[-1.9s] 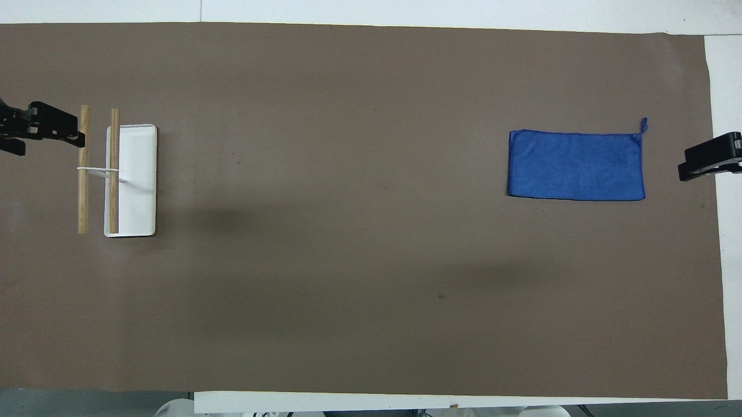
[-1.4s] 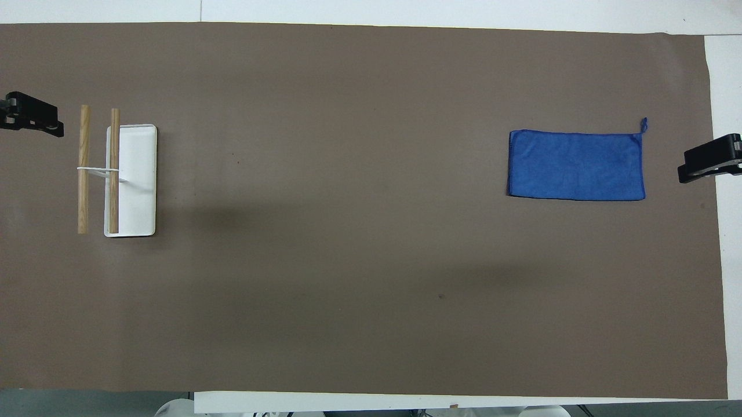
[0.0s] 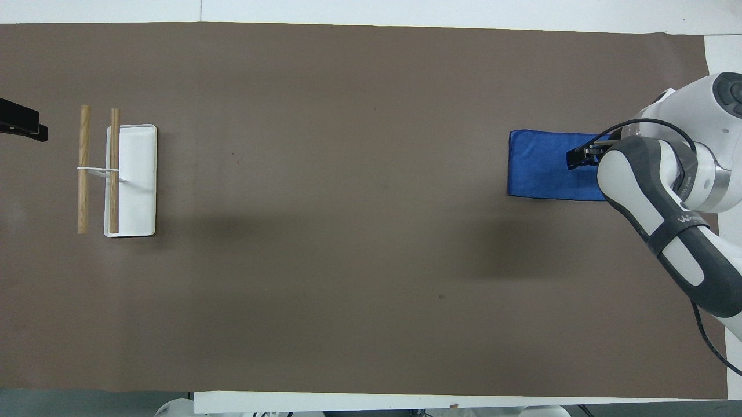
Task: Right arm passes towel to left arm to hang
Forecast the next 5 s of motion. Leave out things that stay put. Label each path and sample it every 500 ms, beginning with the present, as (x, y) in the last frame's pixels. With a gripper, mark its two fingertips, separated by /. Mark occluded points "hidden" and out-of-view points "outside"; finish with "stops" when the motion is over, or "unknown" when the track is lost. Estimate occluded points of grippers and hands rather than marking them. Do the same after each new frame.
blue towel: (577, 166) (577, 166) (576, 167) (571, 170) (536, 171) (442, 186) (367, 179) (337, 172) (317, 174) (311, 178) (311, 179)
robot's left gripper: (37, 133)/outside (38, 133)/outside (38, 133)/outside (38, 133)/outside (38, 133)/outside (46, 114)/outside (174, 89)/(129, 133) (250, 93)/(227, 149) (280, 98)/(254, 146) (297, 122)/(262, 158) (306, 147)/(275, 174)
robot's right gripper: (610, 164)/(569, 165) (599, 181)/(561, 181) (591, 185)/(565, 185) (580, 185)/(576, 185) (565, 176)/(562, 176) (466, 171)/(463, 168) (384, 168)/(382, 164) (342, 155)/(340, 151) (326, 162)/(325, 158) stops

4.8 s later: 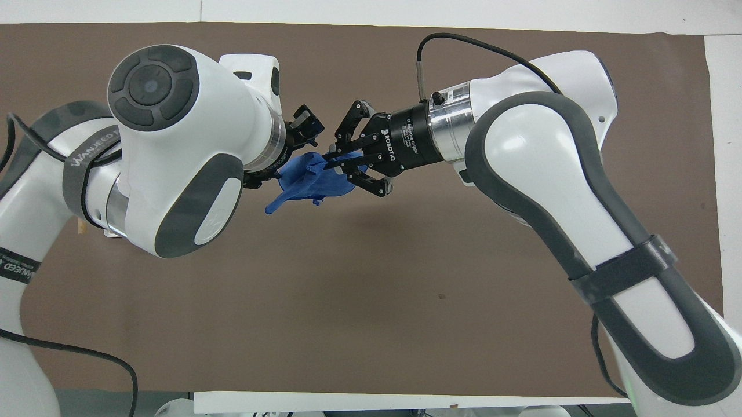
blue towel: (311, 178) (311, 180) (313, 181) (301, 172) (202, 123) (140, 147) (102, 137) (93, 140) (98, 144) (103, 147) (111, 147)
robot's left gripper: (308, 139)/(275, 169) (302, 156)/(274, 179) (292, 168)/(288, 171) (261, 142)/(259, 143) (181, 108)/(180, 110) (87, 102)/(85, 103) (34, 109)/(32, 110) (5, 127)/(3, 128) (19, 152)/(17, 153) (30, 170)/(23, 172) (33, 153)/outside
robot's right gripper: (324, 164)/(322, 160) (324, 164)/(322, 160) (324, 164)/(322, 160) (328, 173)/(322, 153) (400, 183)/(363, 149) (576, 145)/(527, 140) (718, 145)/(649, 145) outside/(695, 163) outside/(692, 166) outside/(686, 183) outside/(690, 191)

